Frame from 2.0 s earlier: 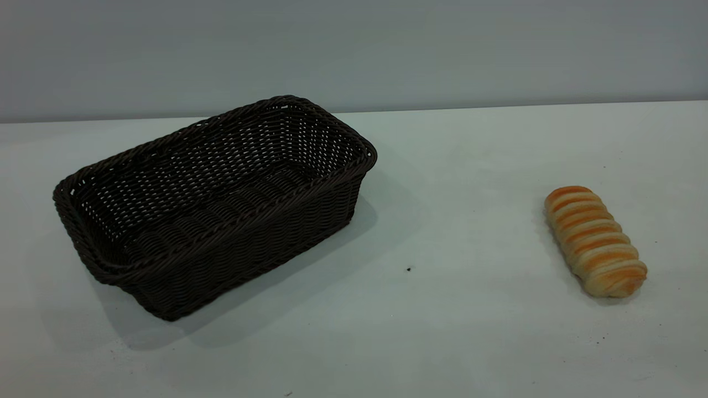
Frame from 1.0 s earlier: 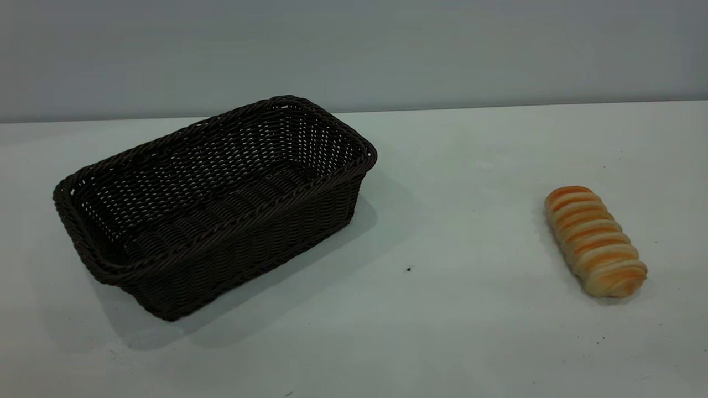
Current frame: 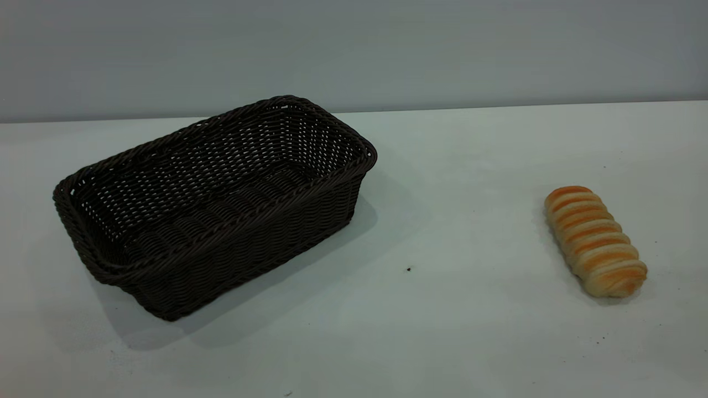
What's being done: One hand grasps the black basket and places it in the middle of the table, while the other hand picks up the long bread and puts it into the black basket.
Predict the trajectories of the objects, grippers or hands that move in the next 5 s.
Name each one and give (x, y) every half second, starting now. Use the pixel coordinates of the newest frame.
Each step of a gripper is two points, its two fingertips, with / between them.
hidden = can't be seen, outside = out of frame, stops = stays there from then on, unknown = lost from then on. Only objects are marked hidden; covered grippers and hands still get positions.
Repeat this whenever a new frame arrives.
black wicker basket: (216, 207) (216, 207) (216, 207) (216, 207) (216, 207) (216, 207) (218, 207) (236, 207) (255, 208) (272, 217) (275, 218)
robot's left gripper: outside outside outside (44, 192)/(100, 168) (64, 221)/(116, 194) (39, 225)/(95, 200) (93, 270)/(138, 243) (117, 267)/(146, 250) (145, 200)/(174, 192) (168, 222)/(195, 215) (147, 185)/(191, 175)

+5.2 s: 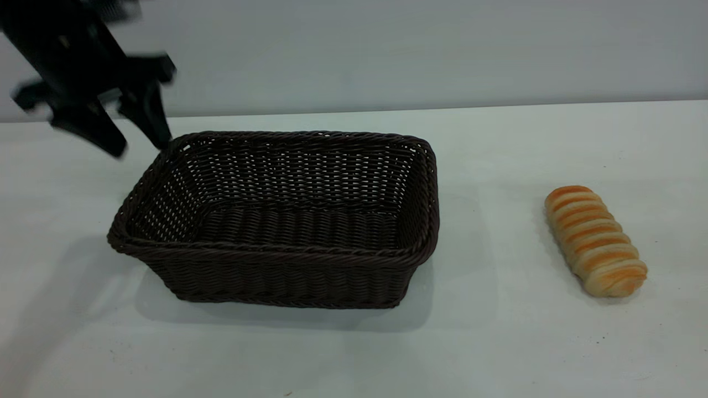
long striped bread: (595, 241) (595, 241) (595, 241) (545, 183) (485, 115) (437, 102) (403, 159) (370, 216) (366, 223) stops
robot's left gripper: (124, 145)/(170, 137) (58, 6)/outside outside outside outside outside outside outside outside outside outside
robot's right gripper: outside (674, 48)/(707, 54) (615, 170)/(646, 170) (611, 272)/(637, 272) (610, 156)/(613, 156) (390, 132)/(395, 132) (396, 108)/(424, 107) outside outside outside outside

